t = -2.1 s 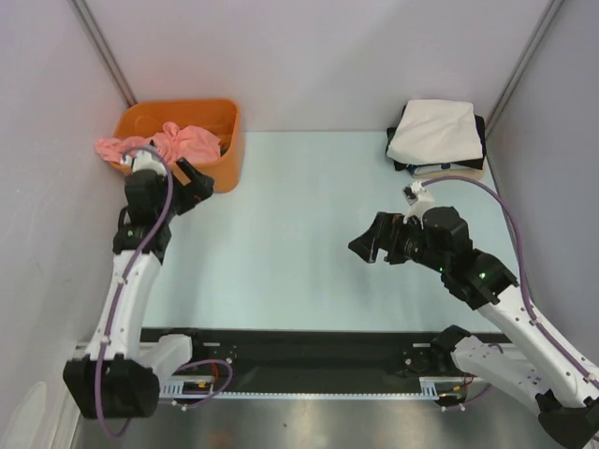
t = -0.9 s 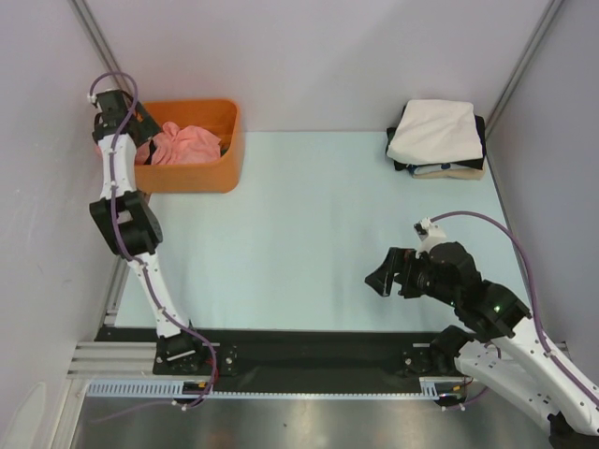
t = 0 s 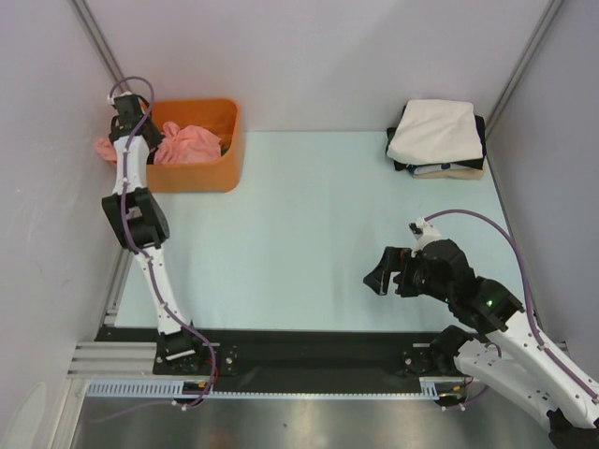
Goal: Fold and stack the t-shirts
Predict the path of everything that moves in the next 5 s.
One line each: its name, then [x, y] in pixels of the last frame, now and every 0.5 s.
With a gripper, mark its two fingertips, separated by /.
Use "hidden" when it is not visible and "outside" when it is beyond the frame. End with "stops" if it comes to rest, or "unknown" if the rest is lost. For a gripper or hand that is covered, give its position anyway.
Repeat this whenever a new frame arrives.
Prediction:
pink t-shirt: [167, 147] [184, 79] [198, 84] [210, 140] [218, 179] [218, 179] [218, 179] [218, 177] [264, 163] [333, 199] [358, 241]
black t-shirt: [183, 152] [172, 114] [176, 120] [193, 156] [205, 181] stops
robot's left gripper: [158, 142]/[158, 142] [157, 65]/[157, 65] [123, 5]/[123, 5] [165, 130]/[185, 109] [167, 197]/[185, 174] [180, 228]/[193, 204] [173, 219]/[187, 197] [180, 201]/[180, 201] [236, 116]/[236, 116] [293, 161]/[324, 165] [175, 207]/[197, 186]
robot's right gripper: [365, 279]/[393, 279] [365, 278]/[393, 277] [368, 277]/[395, 276] [371, 279]/[397, 280] [346, 279]/[373, 278] [358, 286]/[383, 283] [364, 293]/[390, 291] [366, 293]/[393, 293] [369, 284]/[396, 284] [391, 258]/[421, 258] [398, 272]/[428, 272]

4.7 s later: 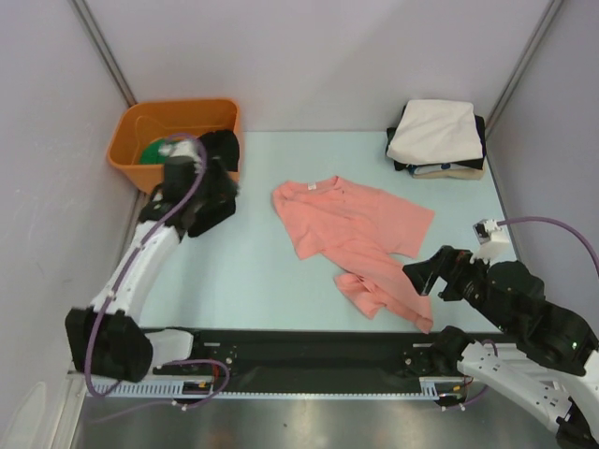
pink t-shirt: [358, 241] [358, 241] [358, 241] [358, 241] [358, 241] [358, 241] [358, 241] [358, 241] [338, 240] [311, 245] [305, 246]
black t-shirt: [205, 181] [205, 181] [206, 179] [204, 158] [197, 141] [193, 145] stops
robot's left gripper: [210, 198]/[239, 186] [189, 226]/[208, 206] [207, 211]/[207, 211] [153, 41]/[154, 40] [208, 160]/[234, 144] [254, 227]/[279, 223] [299, 251]/[315, 250] [290, 232]/[290, 232] [225, 231]/[225, 231] [185, 241]/[185, 241] [182, 242]/[182, 242]
robot's right gripper: [404, 265]/[434, 266] [396, 273]/[426, 273] [396, 272]/[426, 274] [393, 269]/[424, 272] [387, 268]/[419, 274] [375, 297]/[407, 305] [368, 299]/[399, 308] [374, 305]/[405, 315] [382, 297]/[413, 309] [384, 294]/[415, 308] [385, 287]/[409, 304]

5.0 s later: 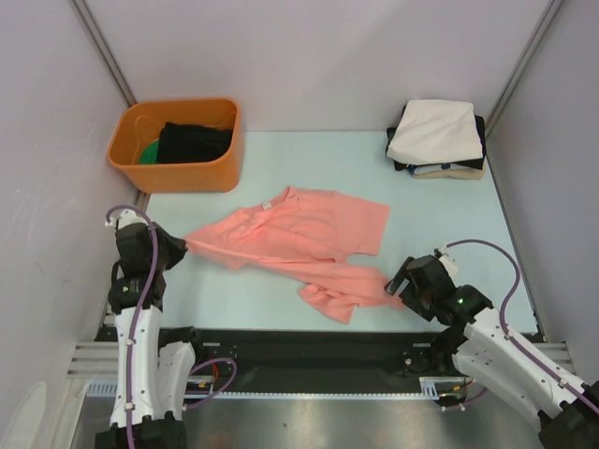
pink t-shirt: [305, 246] [303, 243] [291, 233] [292, 241] [288, 257] [281, 262] [296, 270] [296, 270] [296, 271] [295, 282] [294, 291]
robot's left gripper: [182, 242]/[182, 242] [183, 240]/[183, 240] [148, 185]/[148, 185] [74, 183]/[74, 183] [128, 60]/[129, 59] [210, 192]/[240, 182] [205, 233]/[233, 222] [203, 230]/[225, 213] [214, 225]/[224, 218] [231, 238]/[231, 238] [210, 251]/[231, 233]
robot's right gripper: [387, 287]/[411, 304] [386, 296]/[386, 296] [427, 208]/[427, 208] [541, 204]/[541, 204] [438, 134]/[446, 133] [423, 184]/[459, 193] [375, 226]/[402, 234] [374, 193]/[400, 202] [375, 201]/[386, 205] [397, 239]/[397, 239] [390, 243]/[417, 259]

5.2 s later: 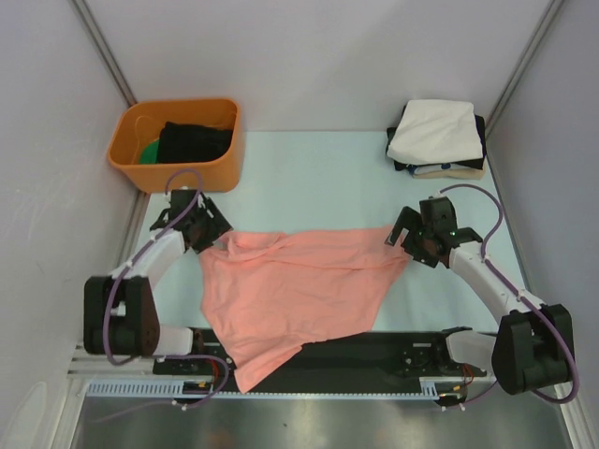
pink t-shirt: [294, 291] [294, 291] [294, 290] [294, 287] [300, 283] [310, 283] [320, 242] [363, 247] [369, 246] stops
black t-shirt: [193, 145] [193, 145] [193, 145] [193, 145] [193, 145] [193, 145] [193, 145] [191, 159] [189, 176] [186, 170] [185, 161]
orange plastic bin: [177, 146] [177, 146] [177, 146] [177, 146] [177, 146] [177, 146] [177, 146] [175, 157] [176, 174] [175, 173] [169, 162]
green t-shirt: [172, 153] [172, 153] [172, 153] [172, 153] [172, 153] [172, 153] hidden [163, 165] [161, 180] [160, 179] [154, 169]
robot's left gripper: [212, 243]/[230, 229] [218, 238]/[231, 228] [224, 226]/[224, 226] [219, 215]/[219, 215] [191, 167]/[191, 167] [93, 217]/[93, 217] [170, 77]/[170, 77] [212, 187]/[238, 175] [220, 184]/[247, 176] [246, 206]/[261, 204] [237, 134]/[257, 127]
robot's right gripper: [387, 242]/[414, 256] [394, 240]/[422, 254] [395, 234]/[415, 246] [387, 235]/[387, 235] [408, 180]/[408, 180] [504, 247]/[504, 247] [452, 146]/[455, 147] [413, 170]/[445, 182] [380, 205]/[409, 213] [365, 213]/[394, 218] [382, 205]/[413, 212]

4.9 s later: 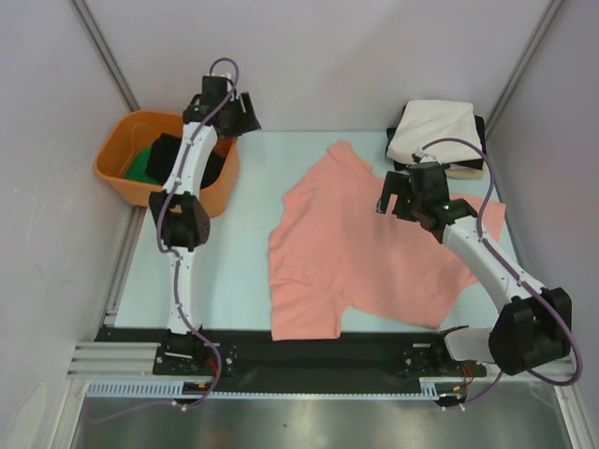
pink t-shirt: [369, 246] [369, 246] [369, 246] [369, 246] [362, 244] [357, 242] [357, 242] [358, 240] [370, 224] [372, 219] [373, 217]
robot's left gripper: [240, 134]/[258, 128] [244, 187]/[270, 184] [258, 238]/[280, 235] [281, 228]/[281, 228] [234, 241]/[260, 231] [242, 272]/[270, 269] [259, 339]/[283, 338] [282, 320]/[282, 320] [291, 197]/[291, 197] [287, 194]/[309, 186] [254, 218]/[282, 210]
robot's right gripper: [379, 204]/[410, 211] [383, 218]/[414, 225] [380, 229]/[410, 237] [390, 234]/[419, 243] [374, 218]/[402, 225] [423, 226]/[452, 244] [434, 239]/[461, 262] [433, 242]/[460, 265] [402, 262]/[428, 282] [404, 243]/[432, 263] [389, 268]/[418, 284]

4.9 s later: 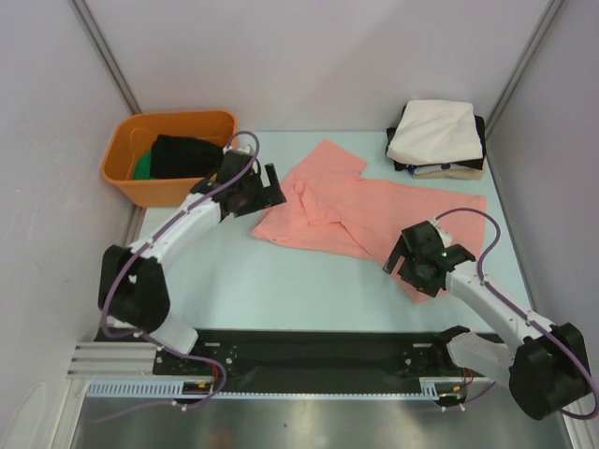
pink t-shirt: [373, 217] [371, 215] [355, 212] [330, 217] [324, 219] stops
robot's left gripper: [256, 210]/[285, 201] [259, 237]/[276, 231] [241, 233]/[241, 233] [221, 269]/[238, 259] [219, 246]/[242, 240] [221, 247]/[243, 242] [222, 246]/[242, 242] [224, 246]/[242, 242] [225, 248]/[243, 244] [221, 250]/[242, 245] [227, 268]/[242, 261]
robot's right gripper: [389, 271]/[418, 287] [396, 256]/[422, 273] [394, 247]/[394, 247] [376, 234]/[405, 239] [377, 264]/[402, 266] [378, 258]/[392, 259] [396, 263]/[396, 263] [417, 268]/[417, 268] [418, 216]/[422, 217] [424, 238]/[453, 253] [414, 253]/[432, 265]

